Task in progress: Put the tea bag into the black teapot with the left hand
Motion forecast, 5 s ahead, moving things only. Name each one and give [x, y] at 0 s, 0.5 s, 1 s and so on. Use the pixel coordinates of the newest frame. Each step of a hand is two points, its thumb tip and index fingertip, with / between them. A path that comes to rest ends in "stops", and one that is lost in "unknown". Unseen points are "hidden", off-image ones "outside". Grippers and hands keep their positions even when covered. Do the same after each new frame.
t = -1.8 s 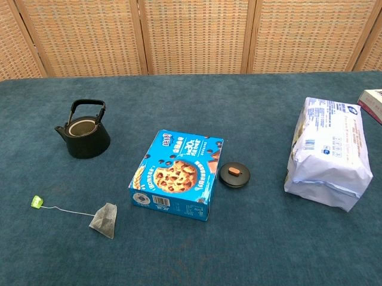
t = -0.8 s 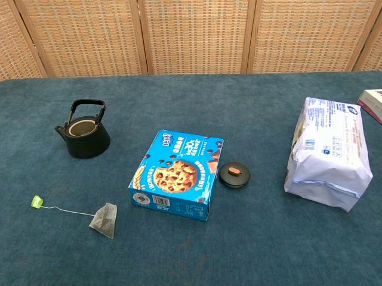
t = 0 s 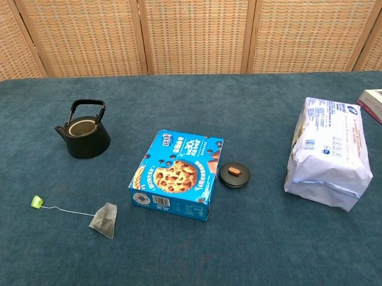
left robot hand: outside [0, 167]/[13, 141] [5, 188]/[23, 164] [12, 202]/[31, 182] [18, 203]/[35, 189] [22, 206]/[37, 192] [28, 206]/[40, 196] [33, 203]/[40, 199] [34, 204]/[37, 203] [34, 206]/[35, 205] [35, 207]/[36, 206]

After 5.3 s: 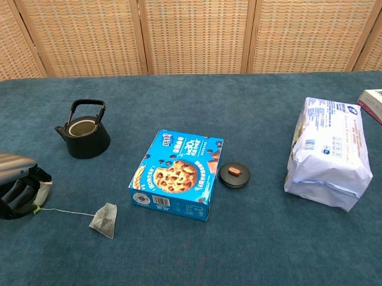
tea bag with green tag: [104, 220] [101, 217] [87, 204] [57, 154] [94, 119] [57, 133] [87, 126] [85, 125] [81, 124] [78, 124] [83, 126]
left robot hand: [36, 206]/[37, 205] [33, 182]/[35, 180] [33, 128]/[36, 126] [34, 72]/[36, 70] [38, 44]/[41, 42] [45, 54]/[47, 52] [44, 45]/[45, 43] [41, 47]/[42, 45] [35, 47]/[37, 45] [30, 62]/[31, 60] [25, 94]/[26, 92]

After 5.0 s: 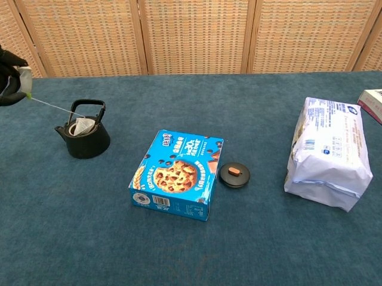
left robot hand: [25, 94]/[26, 92] [5, 129]/[7, 127] [1, 135]/[17, 127] [0, 132]/[30, 119] [1, 132]/[49, 118] [4, 136]/[68, 122] [14, 138]/[85, 130] [14, 138]/[85, 131] [14, 134]/[85, 125] [22, 139]/[90, 130] [7, 131]/[81, 113]

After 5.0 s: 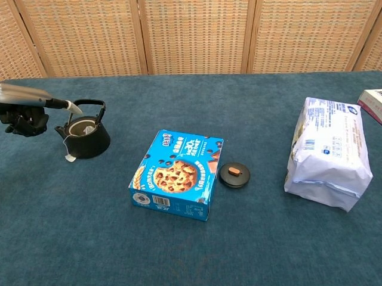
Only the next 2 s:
left robot hand: [7, 131]/[81, 113] [2, 92]/[25, 64] outside outside outside

